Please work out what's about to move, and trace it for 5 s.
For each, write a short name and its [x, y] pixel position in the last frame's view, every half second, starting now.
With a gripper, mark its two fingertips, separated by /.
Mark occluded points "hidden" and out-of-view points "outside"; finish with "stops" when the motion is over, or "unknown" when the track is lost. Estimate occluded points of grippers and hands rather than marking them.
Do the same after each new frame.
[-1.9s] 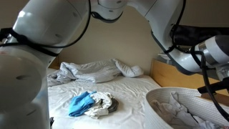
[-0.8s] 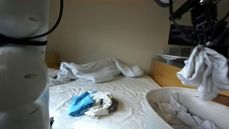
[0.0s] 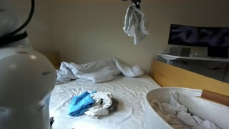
white T-shirt with colourful print: [136, 24] [115, 54] [94, 85] [74, 113] stops
gripper: [138, 11]/[137, 11] [98, 12]/[97, 12] [75, 10]/[74, 10] [91, 5]/[89, 5] [130, 6]/[125, 8] [178, 22]/[165, 26] outside/[204, 67] outside/[215, 91] outside/[212, 104] outside outside

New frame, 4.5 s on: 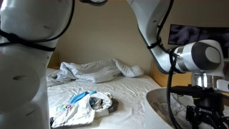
plain white shirt: [180, 116] [180, 117] [181, 118] [181, 117] [187, 113] [185, 100] [163, 73] [144, 58] [150, 60] [169, 70] [155, 73]
gripper: outside outside outside outside outside/[218, 128] [185, 89]/[183, 89] [160, 50]/[159, 50] [143, 38]/[142, 38] [166, 47]/[165, 47] [174, 56]/[172, 56] [155, 57]/[154, 57]

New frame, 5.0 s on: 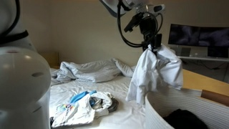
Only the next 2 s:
plain white shirt: [155, 73] [114, 63] [92, 65] [89, 82] [86, 98]
gripper: [155, 57]/[154, 57] [118, 49]/[118, 49] [95, 51]/[95, 51] [93, 46]/[89, 45] [109, 39]/[102, 37]

